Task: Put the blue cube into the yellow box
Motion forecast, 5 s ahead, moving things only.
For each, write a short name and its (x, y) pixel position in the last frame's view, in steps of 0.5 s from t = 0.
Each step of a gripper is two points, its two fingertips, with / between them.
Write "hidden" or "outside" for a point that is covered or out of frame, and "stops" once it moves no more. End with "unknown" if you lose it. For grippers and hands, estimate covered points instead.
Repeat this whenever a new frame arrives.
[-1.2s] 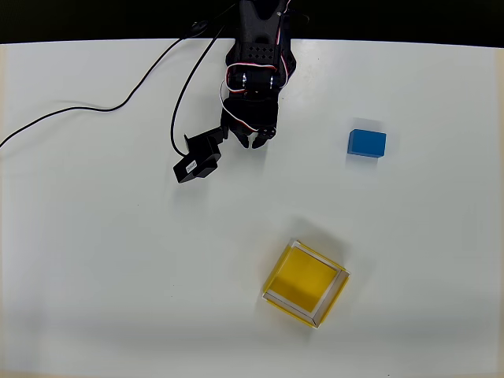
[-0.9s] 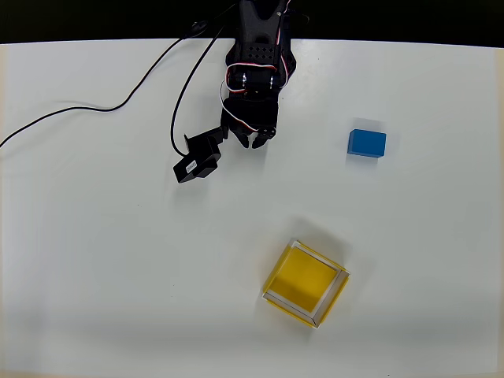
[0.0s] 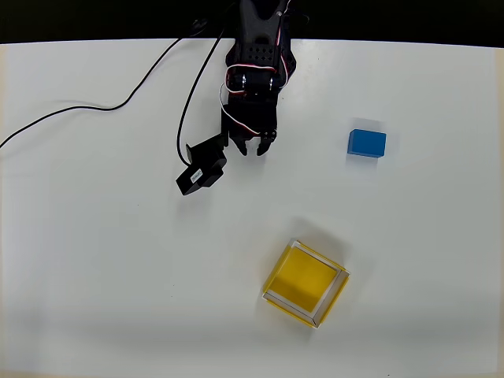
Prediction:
blue cube: (367, 143) (367, 143) (367, 143) (367, 143) hidden hidden (368, 147) (368, 155) (358, 187) (342, 241) (323, 279)
gripper: (246, 154)/(253, 155) (284, 189)/(319, 178) (347, 179)/(382, 156) (346, 154)/(380, 118) (351, 161)/(379, 121) (358, 157)/(380, 118) (356, 158)/(371, 132) (359, 161)/(368, 144) (351, 194)/(362, 178) (337, 256)/(353, 242) (295, 301)/(314, 291)

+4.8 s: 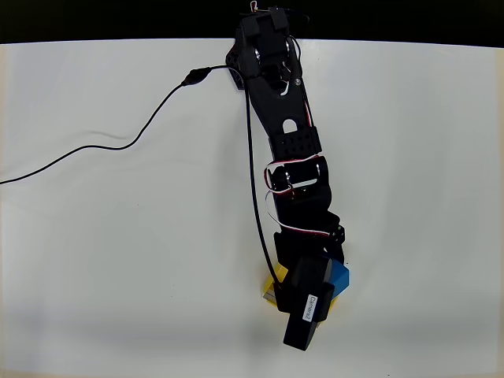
blue cube: (328, 276) (313, 284) (297, 292) hidden (289, 287) stops
gripper: (317, 291)/(336, 278) (286, 306)/(306, 297) (284, 301)/(304, 292) (294, 298)/(316, 288) (267, 270)/(273, 268) (232, 199)/(232, 199) (239, 165)/(239, 165) (244, 145)/(244, 145) stops

